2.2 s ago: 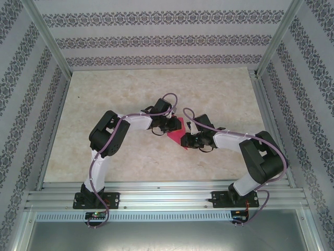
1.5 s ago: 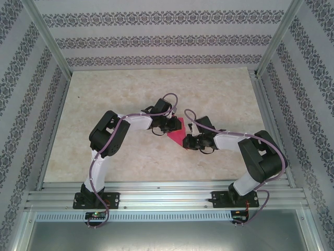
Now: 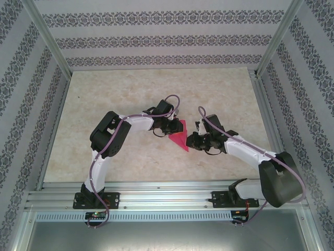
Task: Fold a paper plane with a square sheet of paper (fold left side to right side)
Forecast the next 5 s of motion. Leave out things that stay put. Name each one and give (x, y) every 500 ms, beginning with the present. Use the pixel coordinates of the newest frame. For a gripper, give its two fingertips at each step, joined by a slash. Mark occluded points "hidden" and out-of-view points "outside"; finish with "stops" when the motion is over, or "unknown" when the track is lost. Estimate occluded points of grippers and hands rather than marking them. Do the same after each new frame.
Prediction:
pink folded paper: (180, 133) (180, 133) (179, 133) (180, 133) (180, 134) (179, 133) (177, 130) (176, 128) stops
robot's left gripper: (180, 132)/(182, 131) (180, 131)/(183, 130) (176, 125)/(180, 125) (184, 139)/(186, 139) (184, 141)/(186, 140) (181, 138)/(184, 137) (178, 129)/(182, 129) (177, 124)/(181, 124) (173, 118)/(178, 117) (163, 107)/(169, 106) (155, 108)/(163, 105)
robot's right gripper: (186, 145)/(187, 145) (186, 149)/(187, 150) (186, 149)/(187, 150) (187, 149)/(187, 149) (186, 150)/(186, 150) (186, 149)/(186, 149) (183, 147)/(183, 147) (182, 145)/(182, 145) (181, 144)/(181, 144) (181, 143)/(181, 143) (186, 135)/(191, 136)

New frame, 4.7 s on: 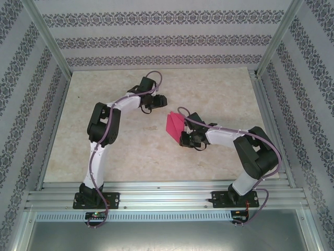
pink folded paper: (176, 127) (176, 127) (177, 128) (178, 123) (182, 105) (184, 105) (186, 106) (180, 118) (180, 128) stops
robot's left gripper: (158, 106)/(165, 104) (161, 114)/(168, 111) (175, 121)/(180, 119) (181, 116)/(181, 115) (182, 97)/(183, 96) (182, 98)/(183, 98) (154, 99)/(162, 97) (110, 113)/(126, 108) (107, 117)/(123, 111) (143, 130)/(153, 126) (166, 128)/(173, 125)
robot's right gripper: (181, 144)/(182, 144) (190, 129)/(197, 131) (194, 133)/(202, 135) (189, 129)/(197, 133) (182, 123)/(187, 126) (180, 123)/(182, 124) (186, 127)/(186, 127) (190, 135)/(190, 135) (177, 144)/(183, 138) (179, 134)/(197, 130) (199, 127)/(214, 130)

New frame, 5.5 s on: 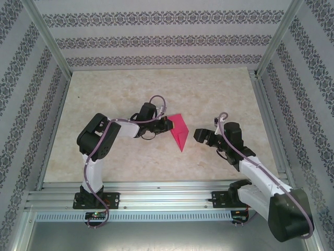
pink folded paper: (179, 130) (177, 133) (177, 134) (178, 135) (179, 136) (181, 139) stops
robot's left gripper: (174, 127)/(174, 127) (172, 129)/(173, 129) (173, 131)/(173, 131) (172, 131)/(173, 131) (154, 122)/(161, 122) (172, 148)/(180, 153) (177, 148)/(186, 155) (175, 150)/(182, 155) (177, 151)/(182, 154) (175, 150)/(182, 155) (179, 148)/(185, 152)
robot's right gripper: (194, 132)/(205, 134) (185, 129)/(190, 132) (183, 126)/(185, 128) (184, 127)/(184, 127) (185, 127)/(185, 127) (188, 131)/(188, 131) (189, 133)/(189, 133) stops

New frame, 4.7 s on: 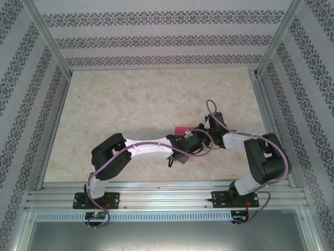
pink folded paper: (182, 140) (182, 140) (183, 140) (182, 139) (182, 137) (181, 136) (179, 135) stops
robot's left gripper: (176, 149)/(183, 154) (178, 149)/(183, 153) (178, 152)/(180, 153) (179, 150)/(180, 150) (181, 149)/(181, 150) (180, 148)/(180, 148) (180, 146)/(180, 146) (178, 148)/(181, 147) (167, 135)/(173, 134) (174, 134)/(178, 132) (176, 134)/(176, 133)
robot's right gripper: (191, 134)/(191, 134) (190, 135)/(190, 135) (190, 134)/(190, 134) (194, 125)/(199, 129) (187, 137)/(192, 140) (183, 140)/(186, 142) (180, 138)/(182, 139) stops

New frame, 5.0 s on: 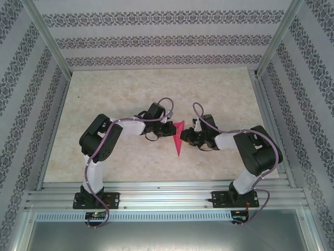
robot's right gripper: (179, 138)/(181, 139) (179, 138)/(182, 140) (180, 137)/(182, 138) (173, 143)/(175, 144) (175, 144)/(177, 145) (175, 145)/(177, 146) (175, 146)/(178, 147) (175, 150)/(178, 151) (175, 151)/(177, 152) (176, 152)/(178, 153) (176, 148)/(179, 149)

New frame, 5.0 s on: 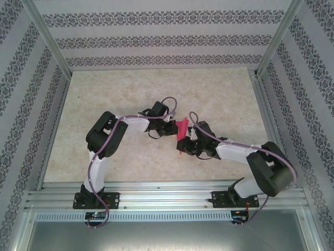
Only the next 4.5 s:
robot's left gripper: (178, 133)/(178, 133) (178, 133)/(178, 133) (178, 133)/(178, 133) (170, 133)/(172, 133) (177, 142)/(178, 142) (182, 145)/(183, 145) (182, 146)/(182, 146) (182, 146)/(182, 146) (183, 145)/(184, 145) (184, 144)/(184, 144)
robot's right gripper: (176, 148)/(179, 149) (179, 130)/(182, 132) (180, 134)/(183, 135) (181, 134)/(183, 135) (181, 134)/(183, 135) (181, 134)/(183, 135) (182, 132)/(183, 133) (182, 139)/(182, 139) (183, 136)/(183, 136) (183, 131)/(183, 131)

